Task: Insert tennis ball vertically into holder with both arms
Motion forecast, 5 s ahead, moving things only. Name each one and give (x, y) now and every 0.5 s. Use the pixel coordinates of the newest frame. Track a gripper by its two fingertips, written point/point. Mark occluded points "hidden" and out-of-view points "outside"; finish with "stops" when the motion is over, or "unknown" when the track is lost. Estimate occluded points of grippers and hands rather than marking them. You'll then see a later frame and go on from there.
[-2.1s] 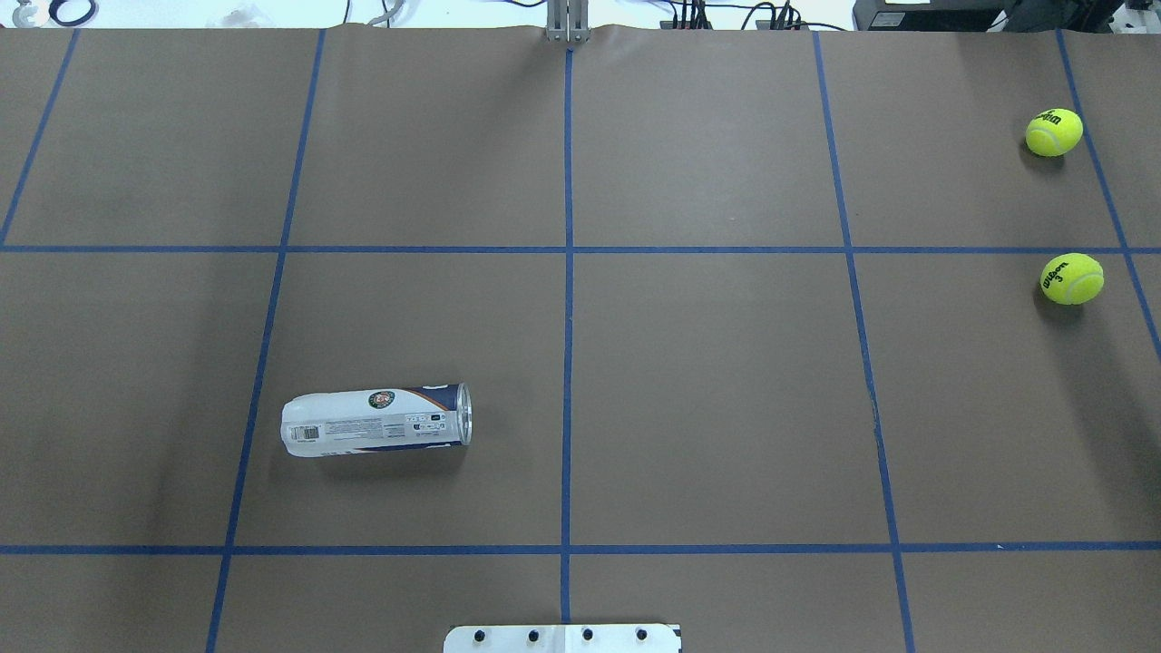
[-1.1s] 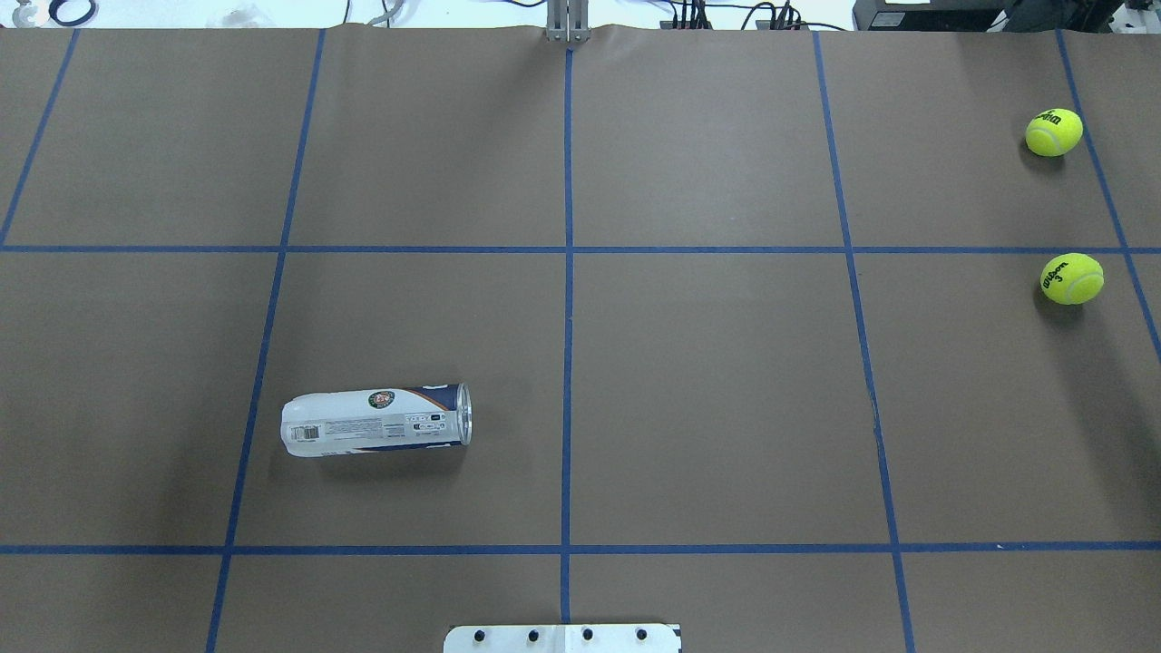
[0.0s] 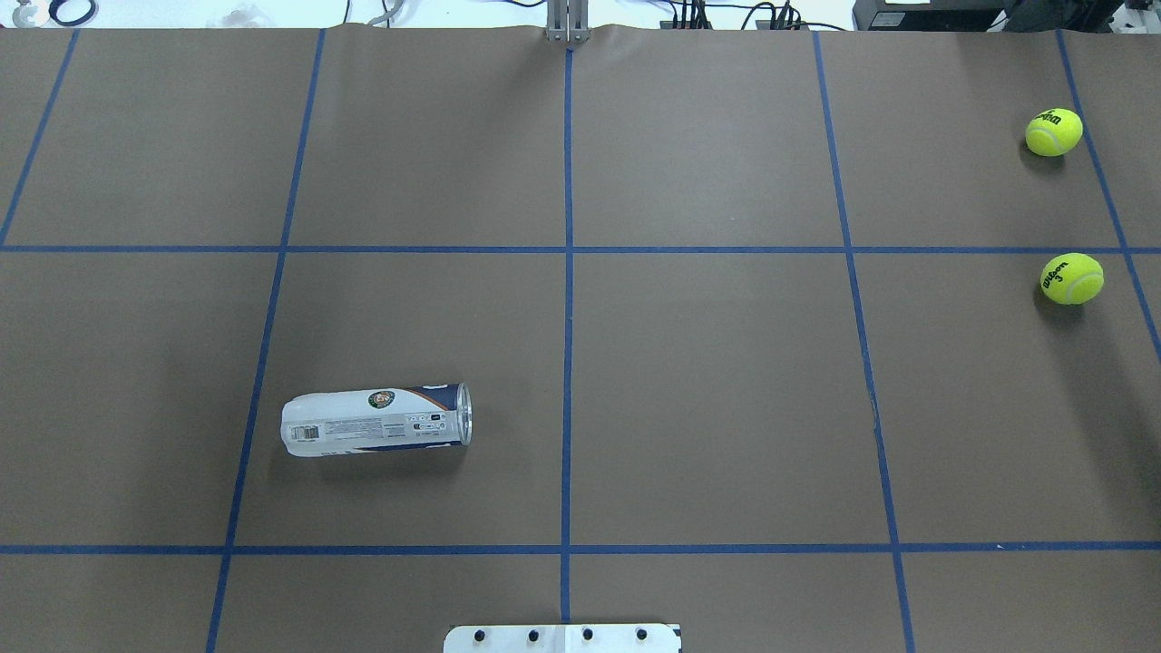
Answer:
robot's left gripper: outside (0, 62)/(41, 118) (206, 104)/(228, 167) (348, 206)/(361, 270) (393, 254)/(397, 323) (423, 309)/(423, 380) (437, 341)/(436, 412) (440, 352)/(439, 424) (445, 373)/(442, 443) (444, 388)/(442, 457) (445, 398)/(444, 465)

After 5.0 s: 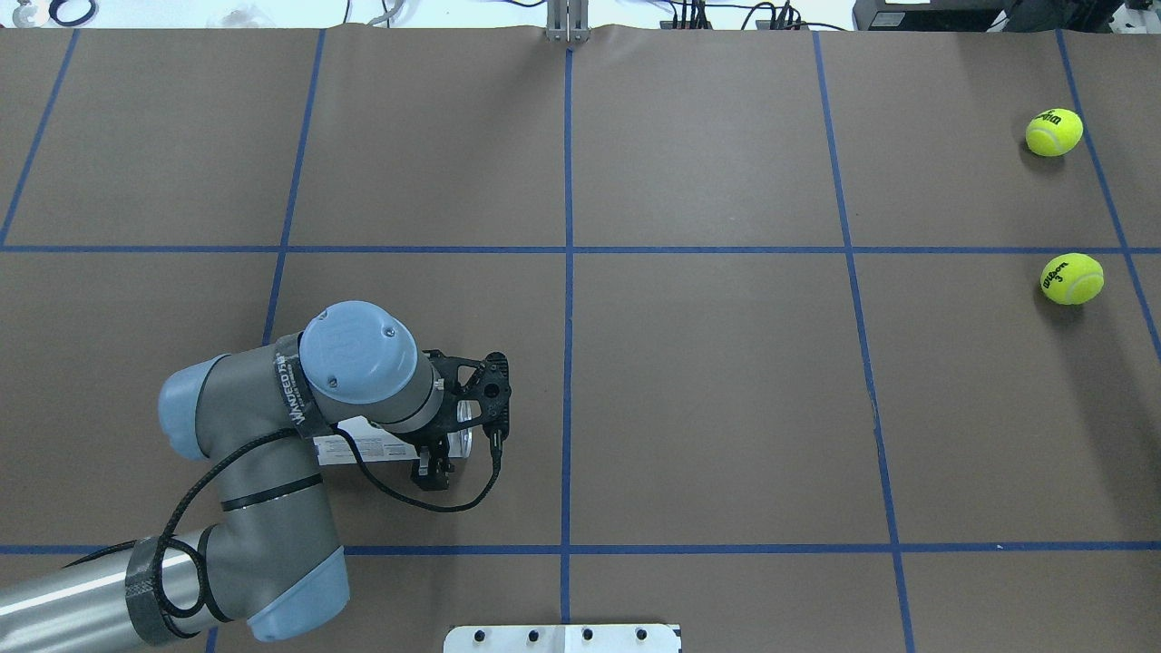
white tennis ball can: (381, 428) (381, 431) (385, 428) (392, 419) (414, 400) (461, 362) (525, 312) (555, 284) (567, 253) (551, 269) (558, 282)
robot's left gripper: (445, 397)/(444, 465) (454, 403)/(453, 470) (466, 403)/(465, 468) (473, 398)/(472, 459) (492, 377)/(492, 440) (538, 305)/(552, 376) (579, 248)/(603, 318) (587, 191)/(617, 252) (576, 181)/(607, 237) (563, 203)/(592, 254) (569, 218)/(598, 269)

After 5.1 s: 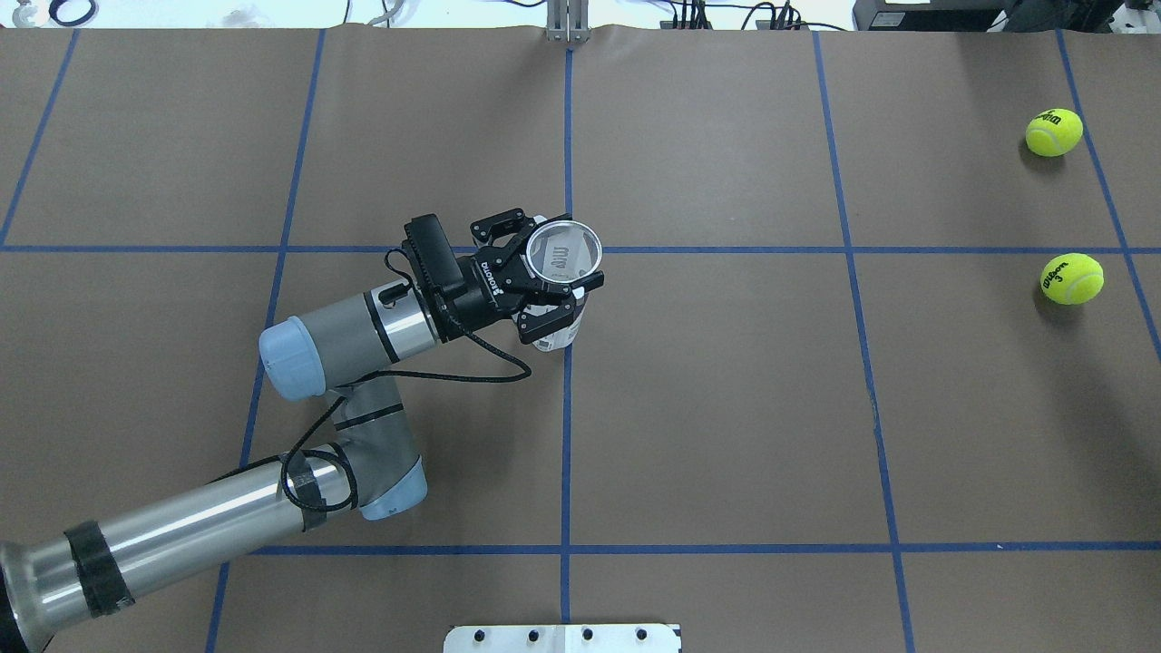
robot's right gripper: outside outside outside outside outside outside (1159, 193)/outside (1120, 237)/outside (1096, 263)/outside (1077, 263)/(1141, 262) (1062, 266)/(1123, 264)

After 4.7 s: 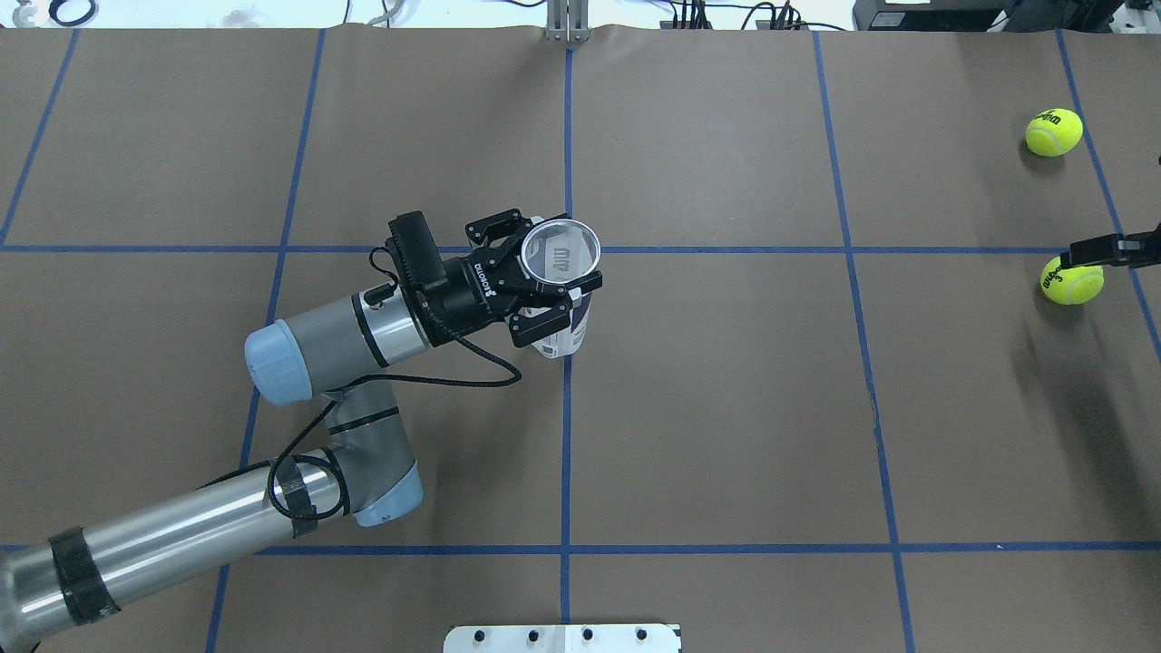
yellow tennis ball: (1072, 278) (1072, 278) (1068, 279) (1064, 281) (1022, 239) (939, 165) (803, 138) (669, 162) (600, 220) (586, 244) (580, 256)
robot's left gripper: (571, 223)/(599, 274) (570, 223)/(598, 275) (569, 223)/(597, 275) (569, 222)/(597, 274) (569, 222)/(597, 273) (570, 227)/(598, 279) (574, 232)/(602, 284) (578, 236)/(606, 288) stops
robot's right gripper: (1068, 261)/(1132, 260) (1058, 268)/(1118, 265) (1037, 273)/(1094, 271) (1041, 278)/(1084, 276) (998, 233)/(1041, 233) (905, 133)/(955, 150) (756, 97)/(810, 131) (631, 143)/(690, 178) (574, 194)/(635, 225) (561, 219)/(621, 248) (557, 230)/(617, 258)

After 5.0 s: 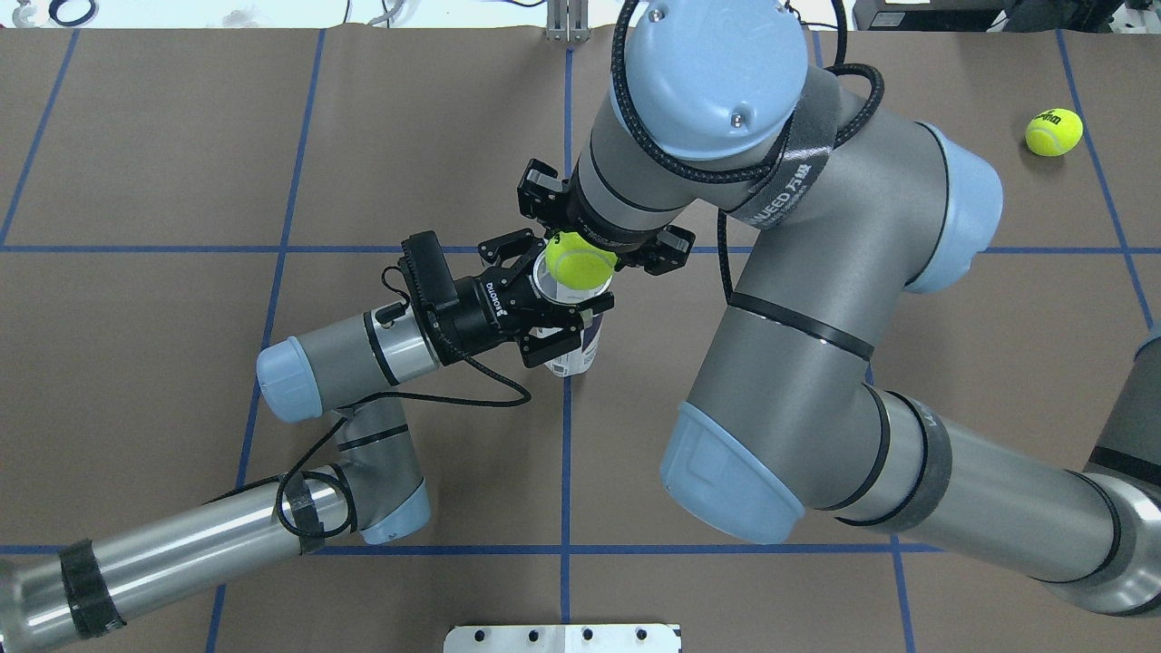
white tennis ball can: (570, 308) (570, 308) (570, 308) (570, 308) (570, 308) (565, 308) (561, 313) (561, 319) (561, 326) (559, 332) (553, 333)
yellow tennis ball: (580, 256) (578, 260) (574, 267) (572, 268) (570, 268) (563, 272) (561, 278) (562, 305) (563, 341) (564, 370) (563, 372)
robot's left gripper: (583, 243)/(611, 295) (583, 242)/(611, 295) (583, 242)/(611, 295) (583, 242)/(611, 295) (581, 242)/(608, 295) (576, 244)/(602, 298) (571, 251)/(597, 304) (569, 251)/(597, 310) (565, 251)/(595, 314) (562, 253)/(593, 318) (544, 260)/(573, 325)
robot's right gripper: (557, 230)/(617, 257) (556, 234)/(616, 261) (544, 232)/(627, 268) (543, 230)/(627, 266) (561, 208)/(648, 241) (575, 199)/(662, 232) (585, 200)/(671, 232) (632, 191)/(719, 217) (678, 171)/(764, 193) (705, 150)/(792, 172) (751, 140)/(838, 156)

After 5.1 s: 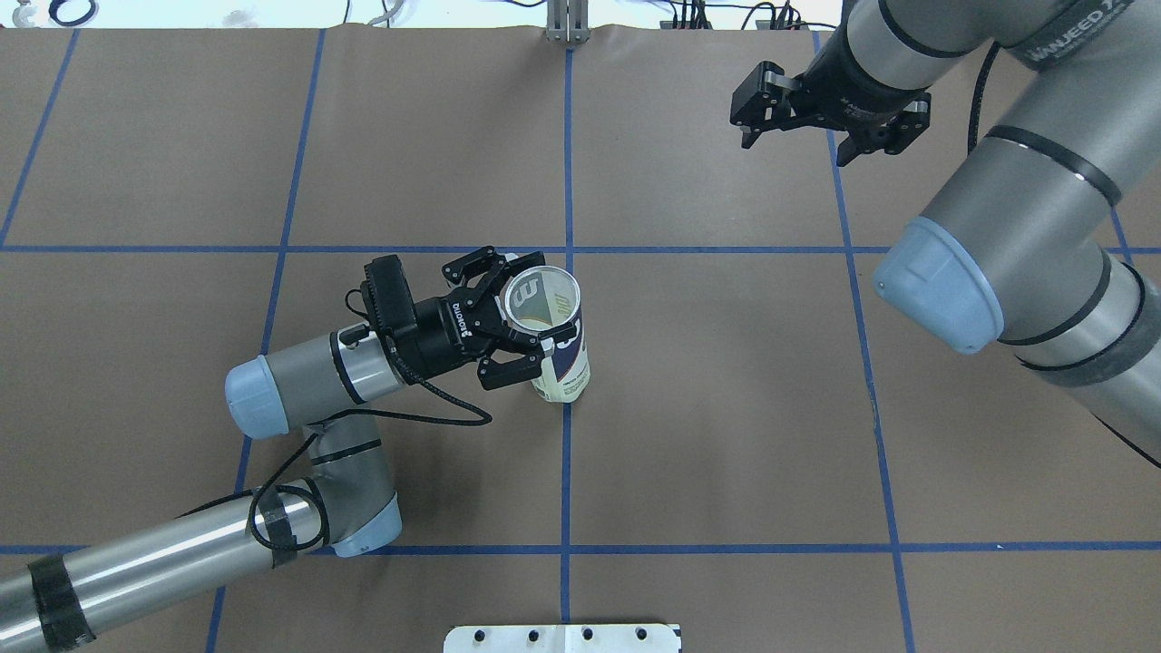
robot's left gripper: (542, 261)/(572, 326) (546, 269)/(575, 334) (554, 286)/(582, 352) stops
robot's right gripper: (759, 138)/(846, 153) (770, 133)/(857, 148) (827, 121)/(913, 128) (921, 100)/(999, 99) (984, 104)/(1051, 97) (1033, 148)/(1094, 138) (1067, 147)/(1126, 138) (1063, 125)/(1122, 121) (1061, 120)/(1121, 119) (1032, 122)/(1092, 122) (1011, 141)/(1071, 138)

